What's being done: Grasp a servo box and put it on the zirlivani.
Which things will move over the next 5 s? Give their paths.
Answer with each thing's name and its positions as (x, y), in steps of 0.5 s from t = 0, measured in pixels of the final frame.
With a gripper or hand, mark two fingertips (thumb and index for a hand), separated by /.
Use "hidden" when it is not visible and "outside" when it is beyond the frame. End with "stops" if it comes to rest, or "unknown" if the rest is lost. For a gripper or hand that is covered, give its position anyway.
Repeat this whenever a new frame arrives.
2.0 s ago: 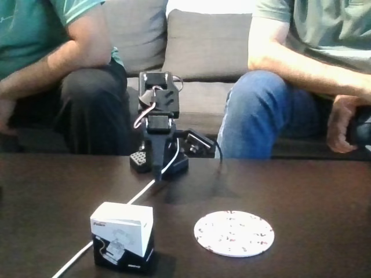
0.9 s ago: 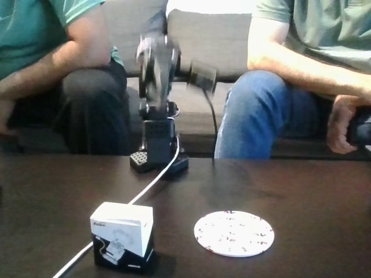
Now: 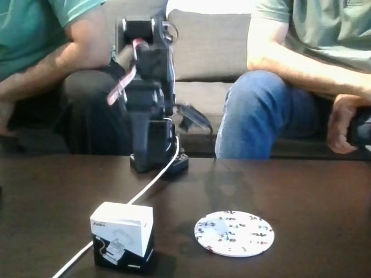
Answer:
black and white servo box: (123, 237) (123, 237) (123, 237) (123, 237) (123, 237) (124, 235) (125, 233) (132, 224) (138, 214) (160, 185) (198, 147)
middle hand: outside outside outside (284, 120)/(274, 124) (311, 115)/(304, 122) (312, 109)/(306, 117) (314, 104)/(308, 112) (311, 89)/(306, 96) (309, 74)/(304, 81) (308, 65)/(303, 73) (310, 67)/(303, 74)
hand on the right: (352, 126)/(356, 148) (352, 126)/(356, 148) (352, 125)/(356, 147) (355, 129)/(358, 147) (355, 127)/(359, 145) (356, 125)/(362, 141) (358, 123)/(365, 137) (359, 122)/(366, 137) (360, 122)/(368, 137) (360, 122)/(369, 138) (360, 125)/(368, 141)
gripper: (139, 165)/(139, 168) (138, 138)/(133, 133) (130, 156)/(119, 158) (126, 183)/(113, 200) (126, 170)/(112, 184) (121, 188)/(105, 213) (123, 205)/(107, 236) (120, 212)/(111, 230) (120, 213)/(112, 228) (133, 176)/(127, 185) (180, 142)/(183, 144)

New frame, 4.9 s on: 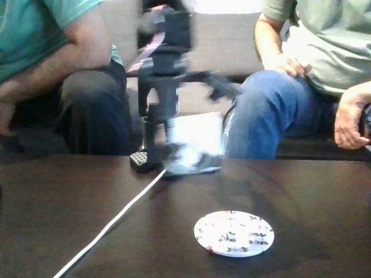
black and white servo box: (193, 145) (220, 156) (225, 177) (228, 197) (229, 203) stops
hand on the left: (16, 134)/(4, 134) (16, 134)/(4, 134) (16, 133)/(4, 133) (16, 132)/(4, 132) (16, 131)/(4, 132) (16, 132)/(4, 132) (16, 132)/(4, 133) (16, 132)/(4, 133) (16, 133)/(5, 134) (19, 135)/(9, 136) (22, 135)/(12, 137)
gripper: (170, 143)/(171, 144) (205, 153)/(213, 158) (204, 171)/(212, 180) (207, 192)/(216, 203) (209, 198)/(217, 209) (209, 198)/(222, 216) (207, 196)/(221, 216) (210, 176)/(225, 193) (212, 149)/(229, 157) (158, 131)/(158, 131) (143, 176)/(143, 176)

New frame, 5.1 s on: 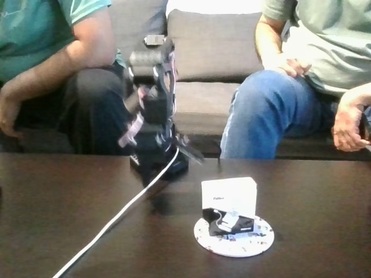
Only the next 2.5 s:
middle hand: (310, 66)/(303, 73) (310, 66)/(302, 73) (310, 66)/(302, 73) (309, 69)/(301, 72) (318, 62)/(310, 61) (359, 28)/(356, 35)
hand on the right: (360, 127)/(369, 144) (360, 127)/(369, 144) (360, 127)/(369, 144) (359, 128)/(367, 144) (356, 129)/(363, 146) (354, 133)/(361, 149)
gripper: (146, 189)/(146, 189) (164, 185)/(164, 185) (160, 181)/(160, 181) stops

